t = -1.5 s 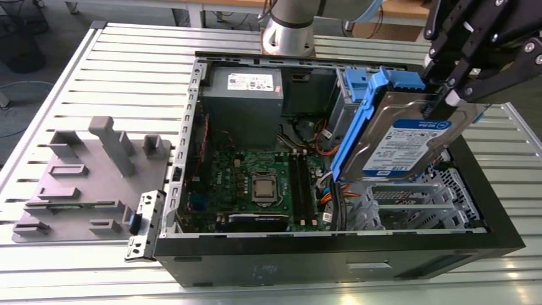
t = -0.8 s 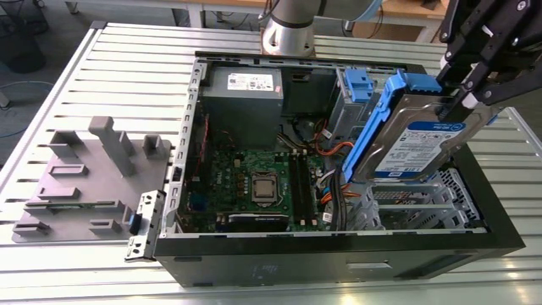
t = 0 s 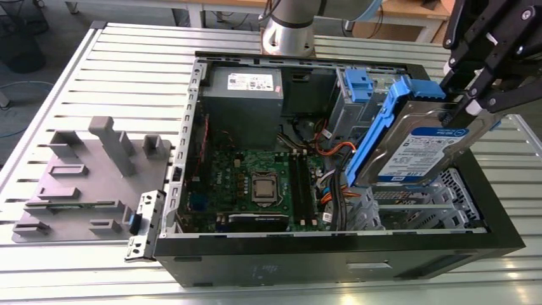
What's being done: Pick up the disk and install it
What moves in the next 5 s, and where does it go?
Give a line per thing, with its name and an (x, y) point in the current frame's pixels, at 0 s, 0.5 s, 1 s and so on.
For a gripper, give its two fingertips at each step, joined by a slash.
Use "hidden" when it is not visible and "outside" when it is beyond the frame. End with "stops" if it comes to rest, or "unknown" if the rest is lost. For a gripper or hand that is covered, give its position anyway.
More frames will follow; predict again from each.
hard disk in blue caddy: (423, 138) (427, 139) (432, 141) (436, 142) (439, 143) (442, 145) (445, 146) (447, 148) (448, 149) stops
gripper: (440, 101)/(451, 121) (444, 103)/(455, 122) (451, 104)/(462, 124) (456, 105)/(468, 124) (457, 106)/(469, 126) (458, 108)/(470, 128) (462, 110)/(474, 130) (467, 112)/(479, 131) (470, 114)/(482, 133) stops

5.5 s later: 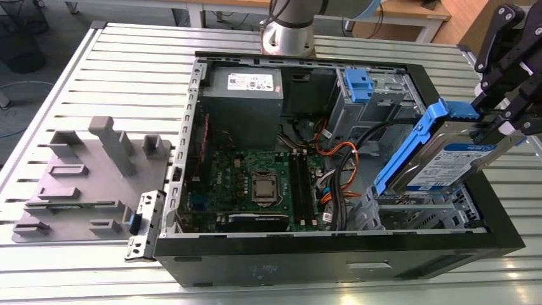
gripper: (471, 119)/(483, 138) (470, 120)/(482, 139) (470, 122)/(482, 141) (470, 123)/(481, 142) (469, 124)/(480, 143) (468, 125)/(479, 144) (468, 125)/(480, 144) (468, 126)/(479, 145) (468, 126)/(479, 145) (467, 127)/(479, 146) (465, 130)/(476, 149)

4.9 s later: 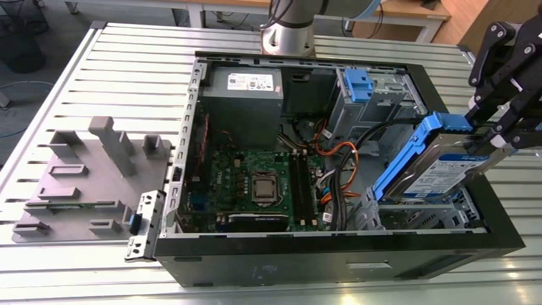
hard disk in blue caddy: (445, 161) (443, 163) (441, 165) (439, 167) (437, 169) (434, 172) (430, 176) (427, 180) (423, 183) (420, 186) (417, 189)
gripper: (466, 130)/(477, 148) (462, 134)/(472, 153) (458, 139)/(468, 157) (457, 139)/(468, 158) (455, 141)/(465, 160) (451, 146)/(460, 165) (446, 151)/(455, 169) (442, 156)/(451, 174) (438, 160)/(447, 178) (434, 164)/(442, 182) (431, 168)/(439, 185)

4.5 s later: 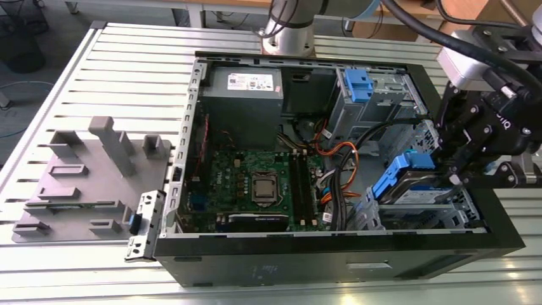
hard disk in blue caddy: (420, 186) (417, 189) (415, 192) (412, 195) (409, 198) (405, 202) (401, 206) stops
gripper: (434, 164)/(442, 182) (431, 168)/(439, 185) (428, 172)/(435, 189) (425, 177)/(432, 194) (423, 179)/(430, 196) (423, 179)/(430, 196) (422, 176)/(432, 199) stops

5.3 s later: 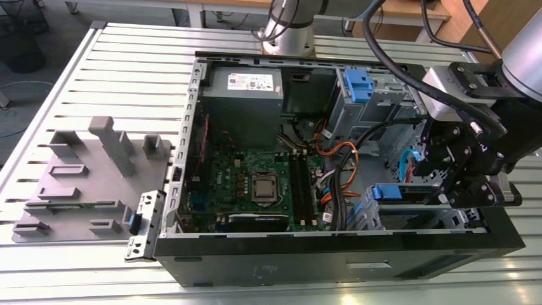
gripper: (422, 174)/(433, 200) (422, 174)/(433, 200) (423, 176)/(431, 197) (425, 183)/(428, 191) (426, 185)/(428, 189) (426, 185)/(428, 189) (427, 182)/(429, 186) (429, 178)/(431, 182) (431, 175)/(433, 180) (431, 173)/(433, 177) (427, 165)/(429, 170)

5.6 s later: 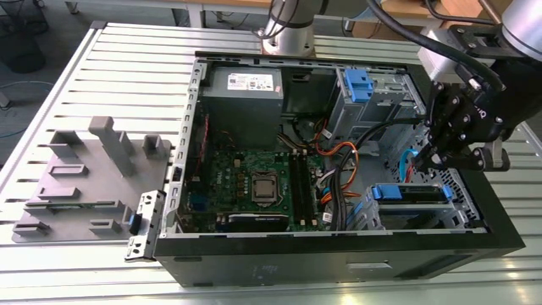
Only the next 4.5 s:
gripper: (424, 159)/(426, 164) (423, 156)/(425, 160) (427, 155)/(429, 159) (427, 155)/(429, 159) (426, 151)/(431, 163) (424, 147)/(433, 167) (424, 148)/(433, 168) (423, 151)/(431, 171) stops

